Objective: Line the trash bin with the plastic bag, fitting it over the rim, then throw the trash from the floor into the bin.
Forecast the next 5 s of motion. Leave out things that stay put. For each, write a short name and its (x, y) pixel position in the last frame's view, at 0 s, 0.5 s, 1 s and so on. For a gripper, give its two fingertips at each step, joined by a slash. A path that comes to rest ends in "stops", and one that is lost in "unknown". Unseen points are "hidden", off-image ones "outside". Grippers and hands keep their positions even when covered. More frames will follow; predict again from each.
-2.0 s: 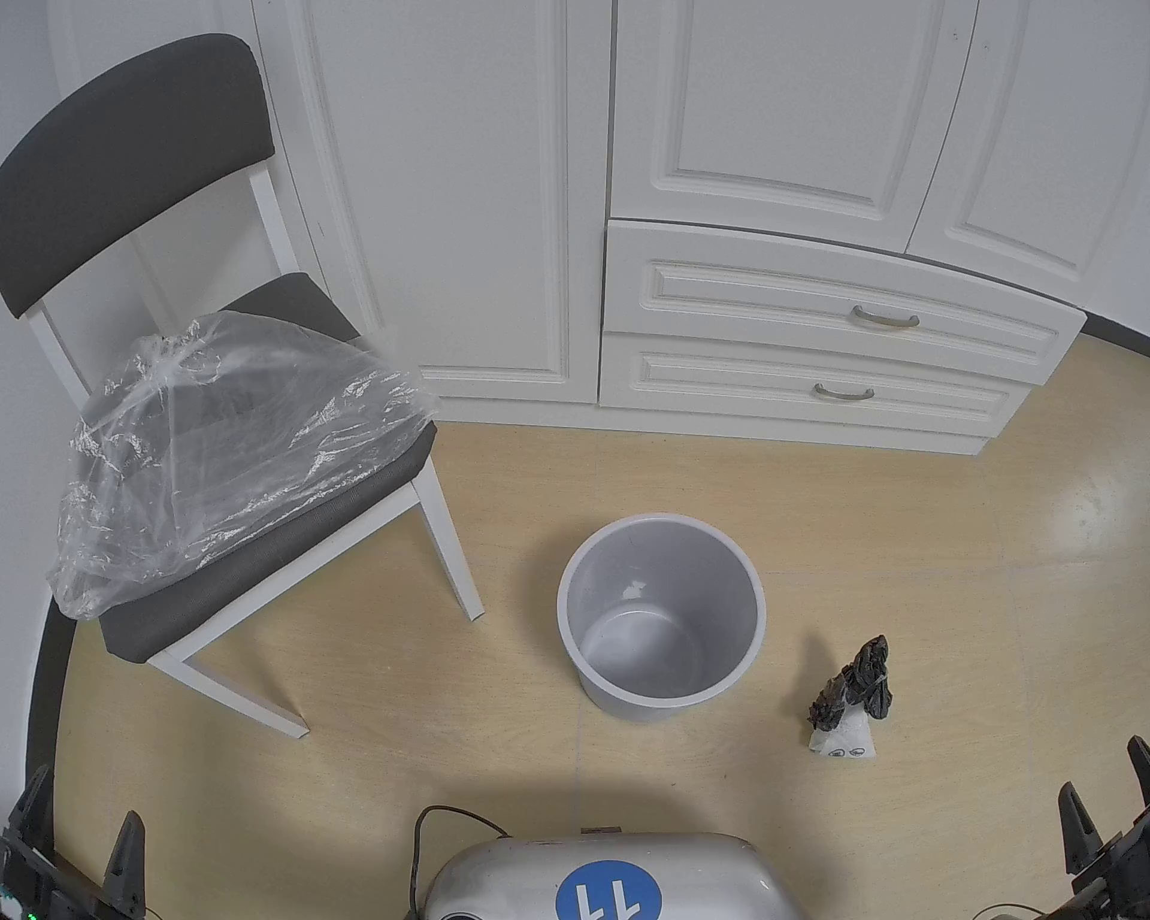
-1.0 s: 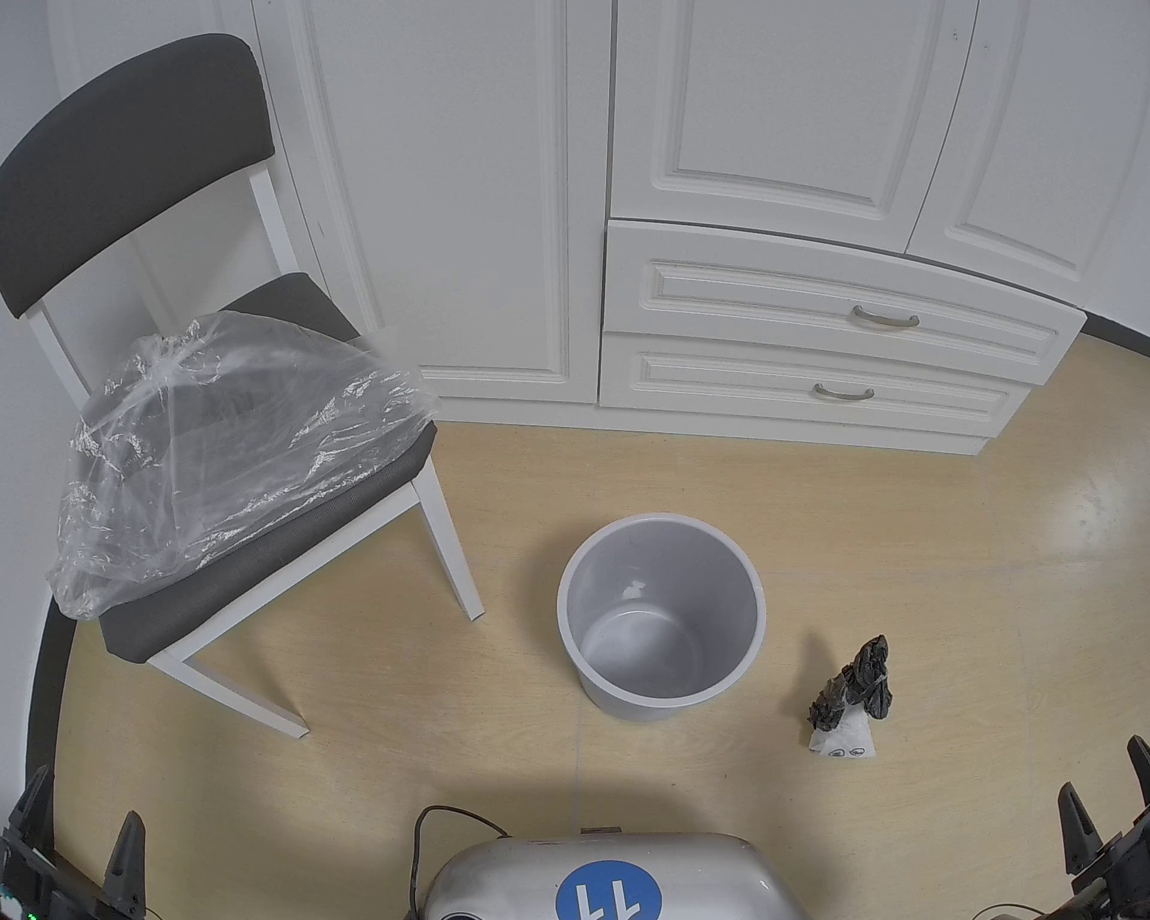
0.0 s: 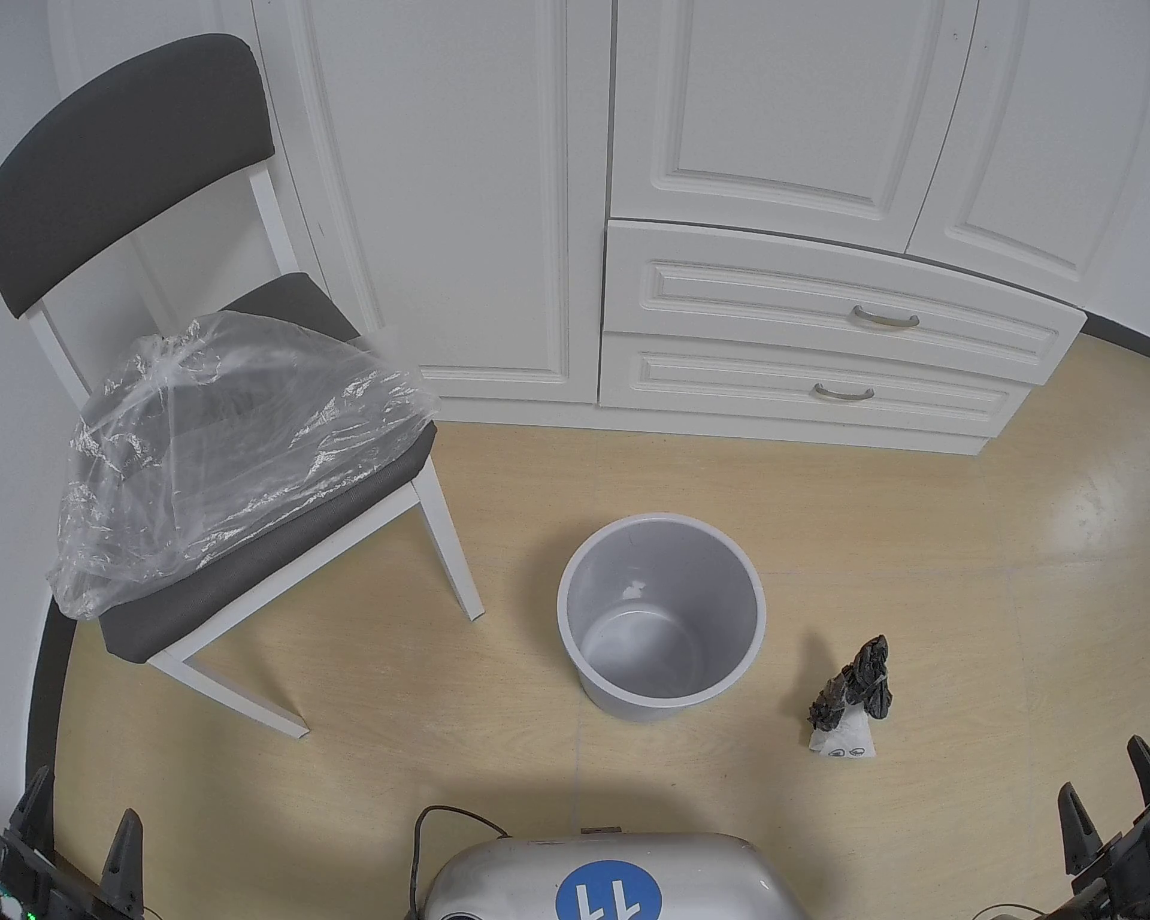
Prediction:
robot's left gripper: (51, 772)/(131, 812) (54, 773)/(135, 815) (53, 771)/(136, 816) (38, 748)/(121, 805) outside/(66, 766) outside/(47, 628) outside/(77, 641) outside/(69, 618) (7, 591)/(72, 627) (7, 577)/(69, 600) (20, 560)/(81, 570)
robot's right gripper: (1068, 786)/(1131, 741) (1067, 787)/(1130, 742) (1067, 787)/(1130, 742) (1066, 788)/(1130, 741) (1131, 728)/outside (1134, 529)/outside (1082, 431)/(1129, 452) (1033, 430)/(1085, 464) (1006, 430)/(1060, 469) (1002, 429)/(1055, 467) (1013, 420)/(1060, 458)

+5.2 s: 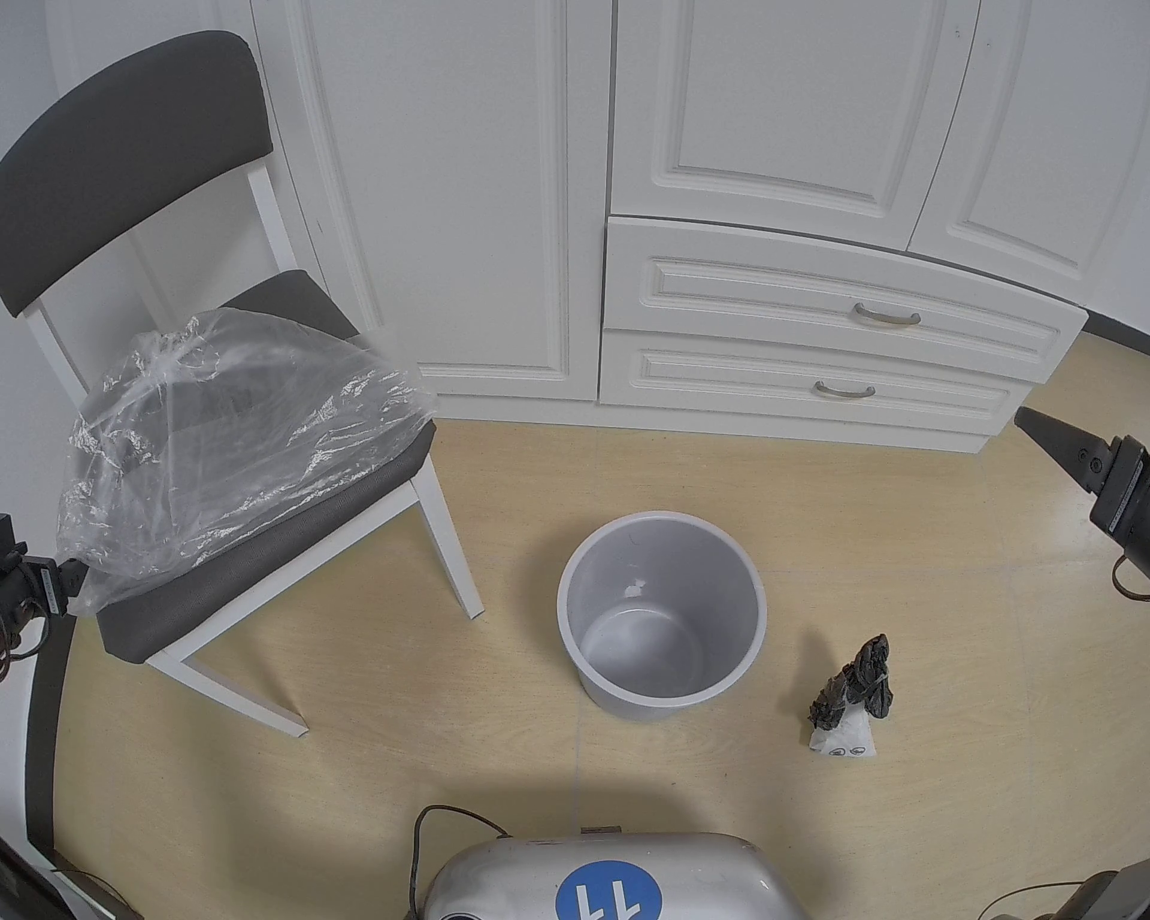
clear plastic bag: (226, 447) (228, 446) (229, 445) (230, 444) (228, 444) (228, 444) (228, 444) (229, 445) (235, 440) (251, 428) (250, 420)
robot's left gripper: (24, 548)/(85, 553) (44, 530)/(101, 525) (30, 526)/(91, 530) (32, 538)/(93, 546) (42, 562)/(106, 583) (39, 558)/(102, 577) (37, 555)/(94, 570) (71, 556)/(75, 557) (66, 528)/(69, 529) (98, 452)/(101, 452) (79, 400)/(82, 400)
robot's right gripper: (1022, 415)/(1066, 454) (1041, 401)/(1080, 442) (1040, 403)/(1079, 443) (1041, 404)/(1079, 443) (1036, 408)/(1074, 446) (1037, 409)/(1074, 447) (1035, 413)/(1073, 450) (1035, 414)/(1072, 450) (1041, 440)/(1077, 457) (1033, 475)/(1074, 478) (981, 372)/(1039, 387)

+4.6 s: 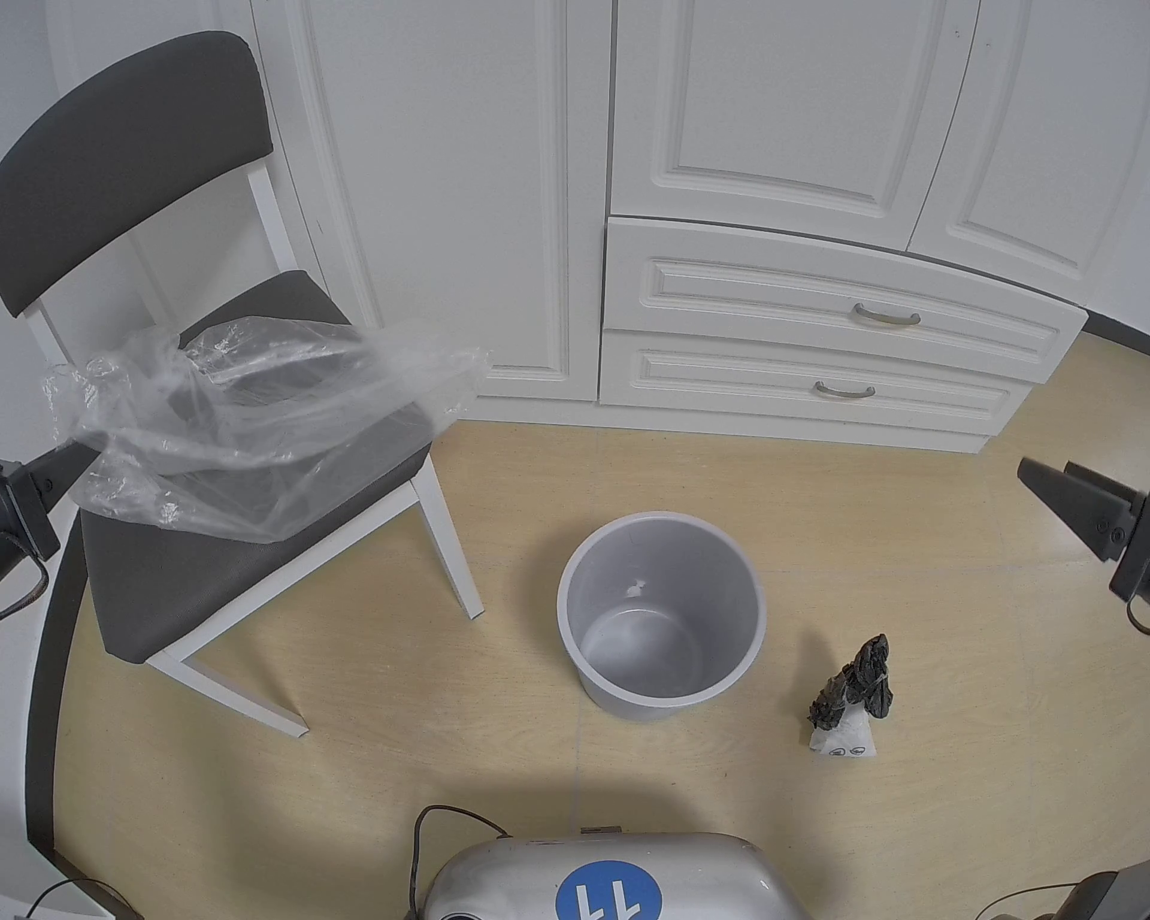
clear plastic bag: (255, 422) (248, 420) (244, 438) (253, 507) (274, 587) (293, 640) (296, 669) stops
robot's left gripper: (98, 435)/(101, 435) (71, 393)/(74, 394) (49, 384)/(51, 386) (32, 406)/(33, 410) (55, 476)/(55, 483) (46, 486)/(44, 494) (21, 508)/(18, 517) (15, 504)/(12, 514) (11, 504)/(8, 514) (1, 500)/outside outside
robot's right gripper: (1027, 464)/(1069, 468) (955, 394)/(1016, 401) (792, 522)/(890, 497) (750, 551)/(854, 524) (685, 666)/(796, 611) (633, 775)/(741, 701) (603, 811)/(709, 744) (563, 761)/(672, 720) (543, 704)/(640, 679) (545, 737)/(637, 710) (536, 744)/(624, 718)

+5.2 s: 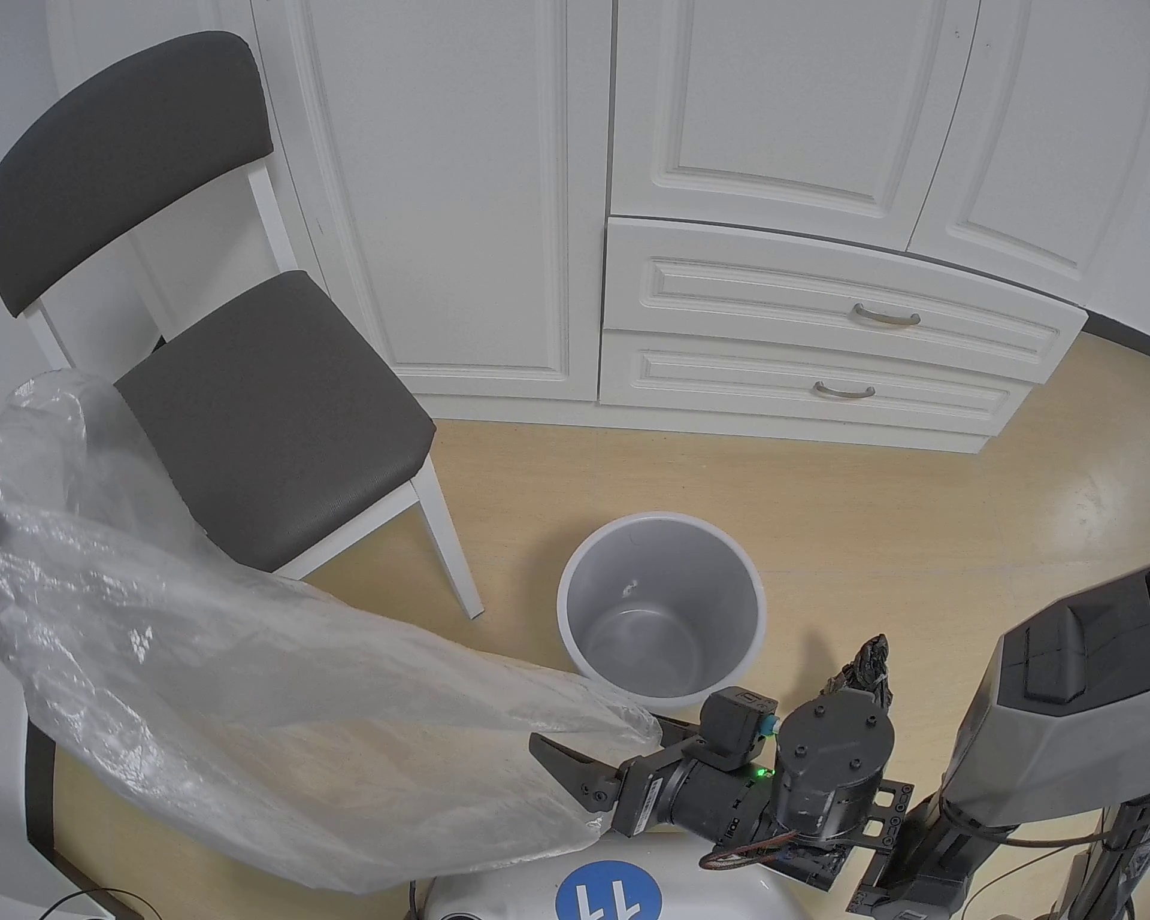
clear plastic bag: (289, 677) (288, 676) (322, 668) (385, 649) (458, 622) (531, 595) (570, 579) (558, 580) stops
robot's left gripper: outside outside (1, 508)/outside (159, 538)/(159, 545) (250, 655)/(253, 661) (277, 611)/(282, 615) (254, 556)/(260, 560) (222, 539)/(227, 543) stops
robot's right gripper: (536, 740)/(625, 715) (544, 728)/(633, 701) (593, 711)/(598, 709) (692, 601)/(697, 599) (835, 417)/(839, 418) (845, 382)/(850, 383) (860, 525)/(866, 522) (884, 572)/(890, 569) (892, 592)/(898, 588) (905, 580)/(911, 576) (913, 579)/(919, 575)

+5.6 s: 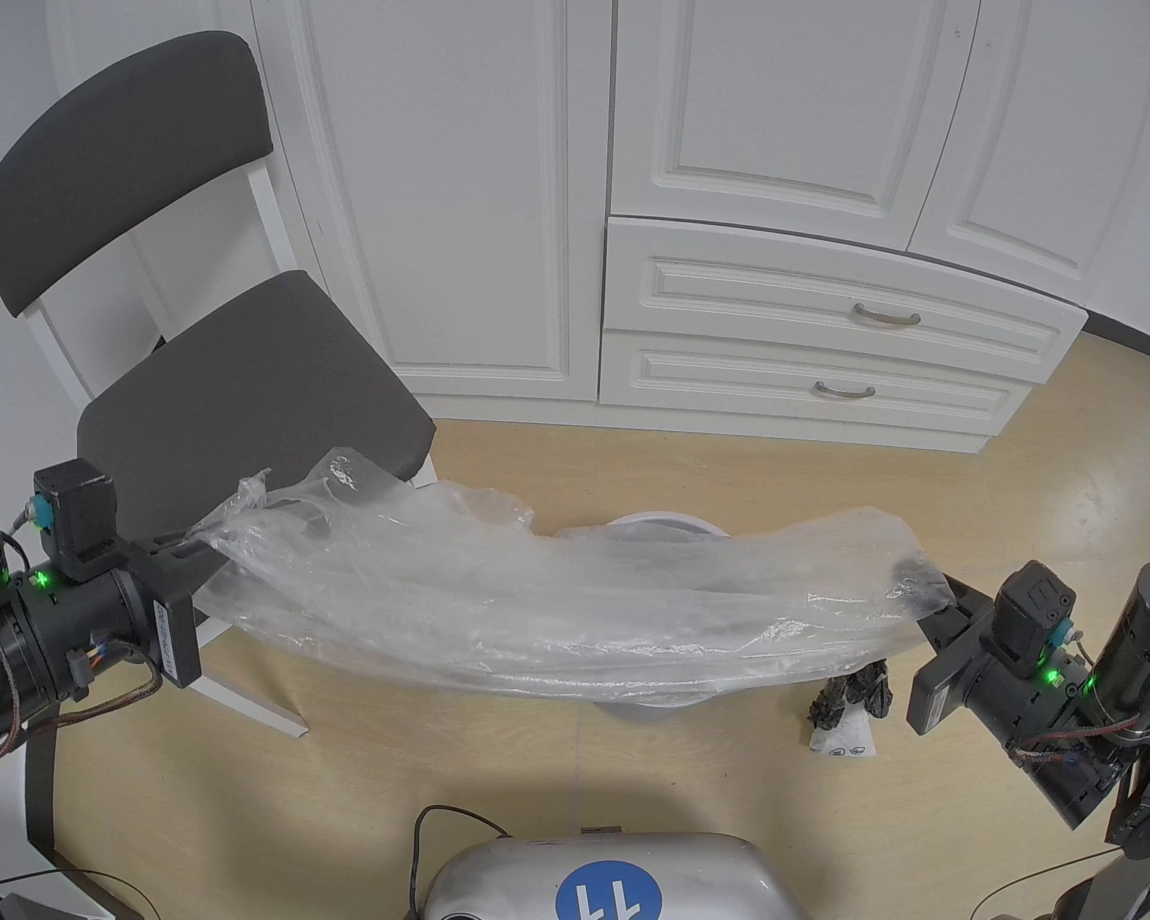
clear plastic bag: (562, 589) (577, 605) (591, 621) (612, 628) (664, 599) (700, 597) (744, 594) (739, 611) (722, 622) (692, 629) (696, 624)
robot's left gripper: (227, 535)/(232, 539) (302, 514)/(309, 518) (393, 555)/(400, 561) (475, 557)/(482, 564) (617, 521)/(625, 525) (630, 500)/(637, 502) (682, 534)/(688, 534) (686, 564)/(692, 564) (679, 565)/(685, 565) (670, 562)/(676, 562) (670, 575)/(676, 575)
robot's right gripper: (900, 570)/(906, 566) (871, 557)/(877, 552) (826, 581)/(833, 575) (794, 580)/(801, 574) (767, 489)/(775, 485) (758, 504)/(764, 504) (790, 460)/(795, 462) (772, 486)/(777, 488) (743, 516)/(748, 518) (722, 536)/(727, 537) (722, 521)/(726, 522)

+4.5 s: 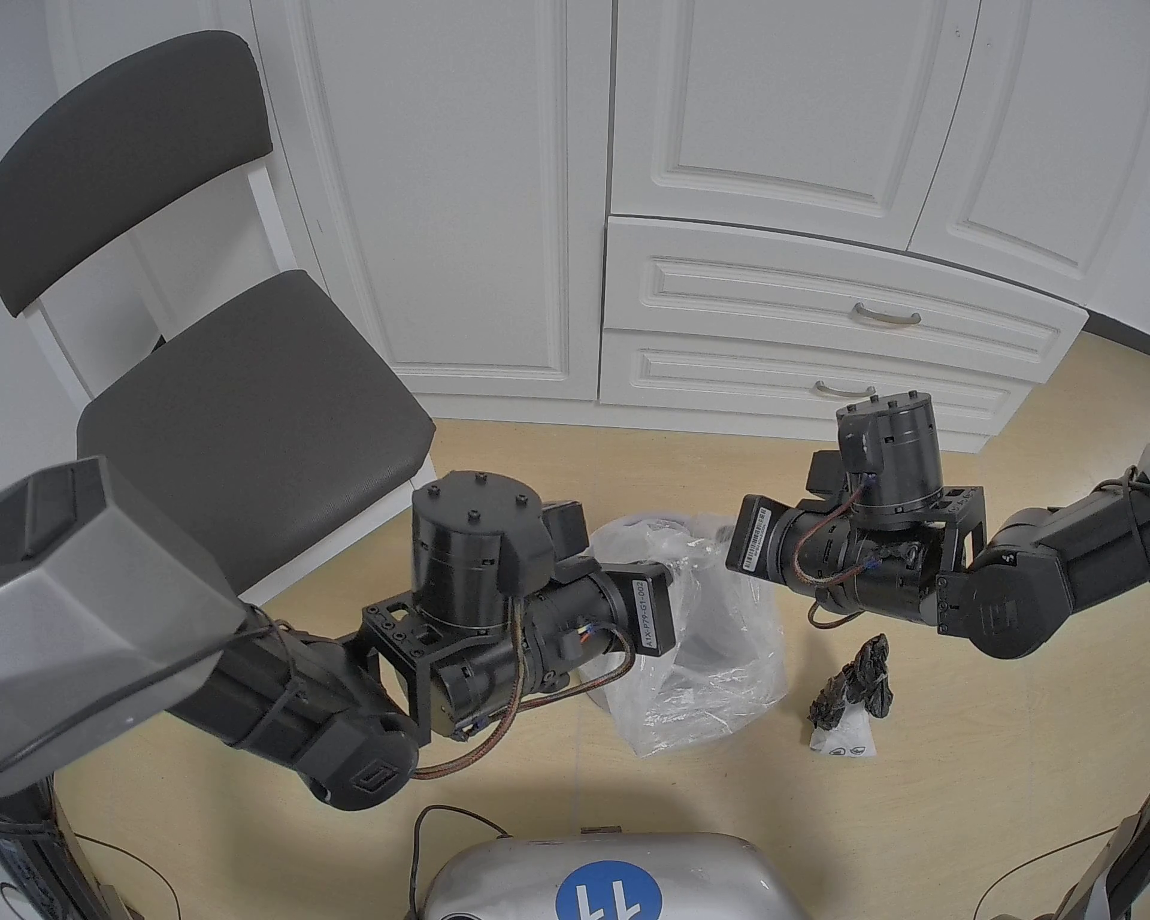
clear plastic bag: (692, 629) (696, 624) (685, 615) (676, 612) (668, 611) (668, 617) (668, 610) (672, 623) (670, 642) (674, 647) (683, 634)
robot's left gripper: (670, 562)/(676, 562) (670, 575)/(676, 575) (641, 581)/(646, 580) (629, 590)/(634, 590) (574, 566)/(578, 565) (523, 573)/(528, 574) (508, 563)/(513, 564) (499, 591)/(503, 592) (483, 639)/(488, 641) (493, 641)/(497, 644) (529, 613)/(534, 614)
robot's right gripper: (722, 536)/(727, 537) (722, 521)/(726, 522) (702, 528)/(706, 530) (701, 547)/(704, 549) (759, 526)/(763, 527) (814, 552)/(817, 550) (841, 585)/(845, 584) (851, 622)/(854, 620) (862, 636)/(865, 633) (860, 651)/(863, 648) (845, 622)/(848, 620)

